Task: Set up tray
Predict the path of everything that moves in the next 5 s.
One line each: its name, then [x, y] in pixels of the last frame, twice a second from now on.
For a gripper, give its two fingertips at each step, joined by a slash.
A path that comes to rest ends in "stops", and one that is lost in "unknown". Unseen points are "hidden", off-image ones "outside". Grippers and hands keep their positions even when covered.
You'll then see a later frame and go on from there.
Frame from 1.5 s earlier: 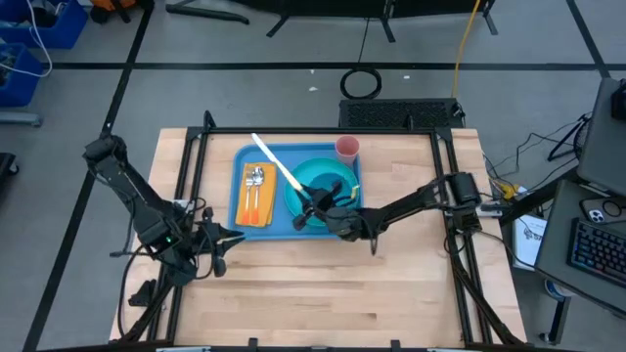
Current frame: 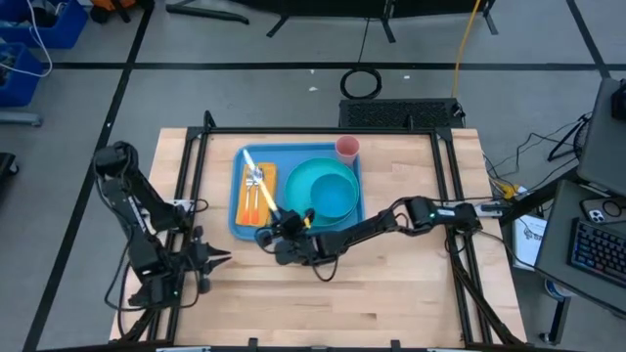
robot's left gripper: [231, 253]/[232, 257] [217, 268]/[216, 272] [211, 270]/[210, 275] stops

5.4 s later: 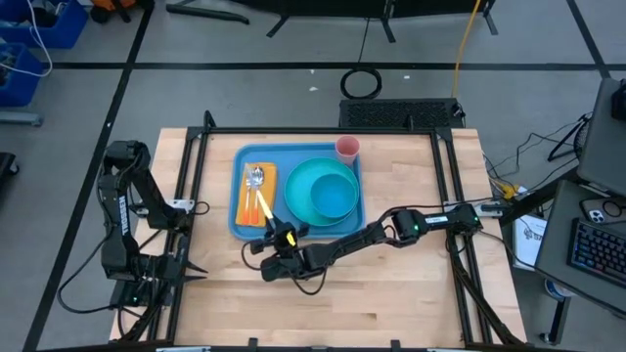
robot's right gripper: [268, 214]/[271, 212] [266, 211]/[273, 209] [242, 221]/[246, 216] [250, 206]/[254, 203] [269, 204]/[271, 200] [274, 219]/[276, 214] [275, 223]/[276, 218] [302, 248]/[302, 246] [320, 245]/[321, 242] [330, 245]/[332, 237] [336, 238]/[338, 228]

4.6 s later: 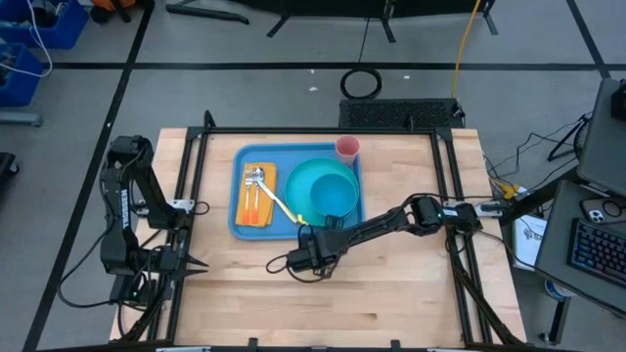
knife with cream handle: [273, 198] [273, 198] [273, 198] [277, 195] [283, 199] [292, 211] [298, 225] [304, 240] [309, 242] stops
blue tray: [296, 191] [296, 191] [296, 191] [300, 188] [306, 192] [314, 204] [321, 218] [327, 232] [332, 233] [334, 239] [334, 239]
green plate: [322, 192] [322, 192] [322, 192] [325, 190] [333, 196] [342, 210] [348, 223] [355, 237] [359, 237] [361, 242] [361, 242]
teal bowl: [333, 196] [333, 196] [333, 196] [337, 195] [344, 201] [353, 216] [360, 230] [368, 244] [373, 243] [375, 250] [375, 250]
pink cup: [347, 150] [347, 150] [347, 150] [352, 150] [362, 156] [372, 170] [379, 181] [386, 193] [388, 192] [391, 198] [391, 198]
orange napkin: [256, 195] [256, 195] [256, 195] [260, 191] [267, 193] [274, 204] [279, 219] [285, 233] [289, 236] stops
fork with orange handle: [247, 197] [247, 197] [247, 197] [251, 192] [258, 194] [265, 204] [270, 220] [276, 235] [280, 238] stops
spoon with orange handle: [257, 196] [257, 196] [257, 196] [261, 192] [268, 194] [275, 205] [280, 220] [286, 234] [290, 237] stops
robot's right gripper: [331, 245]/[333, 236] [336, 238]/[338, 228] [338, 237]/[340, 230] [339, 234]/[340, 232] [345, 244]/[345, 242] [352, 261]/[352, 259] [365, 279]/[365, 277] [371, 290]/[371, 285] [381, 284]/[381, 280] [376, 291]/[377, 287] [333, 286]/[335, 283]

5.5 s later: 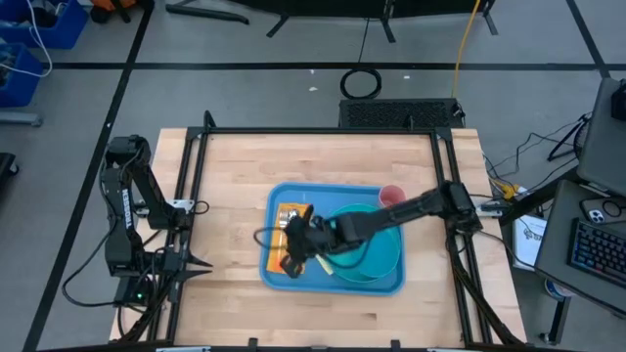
knife with cream handle: [310, 246] [310, 246] [310, 246] [310, 247] [310, 248] [309, 249] [308, 249] [307, 253] [306, 255] [301, 249] [296, 244]
spoon with orange handle: [291, 241] [291, 241] [291, 241] [291, 241] [290, 242] [287, 247] stops
robot's right gripper: [288, 253]/[290, 249] [291, 248]/[296, 240] [303, 248]/[308, 241] [308, 252]/[313, 245] [312, 255]/[316, 248] [310, 255]/[313, 250] [310, 255]/[311, 254] [308, 257]/[309, 255] [309, 260]/[310, 259] [303, 256]/[304, 255] [286, 239]/[287, 239]

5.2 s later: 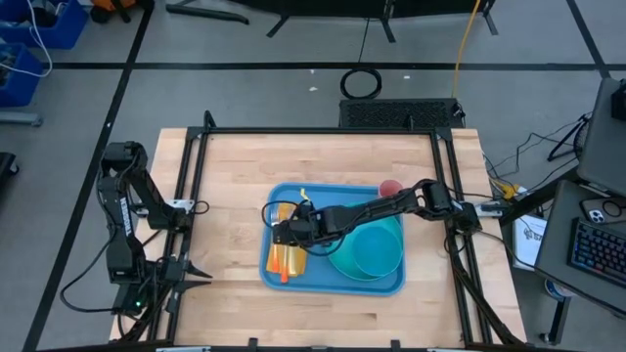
robot's right gripper: [291, 240]/[292, 240] [299, 242]/[300, 242] [292, 243]/[297, 244] [285, 241]/[290, 240] [268, 238]/[271, 235] [275, 231]/[276, 229] [286, 223]/[287, 221] [287, 226]/[290, 220] [283, 224]/[286, 218] stops

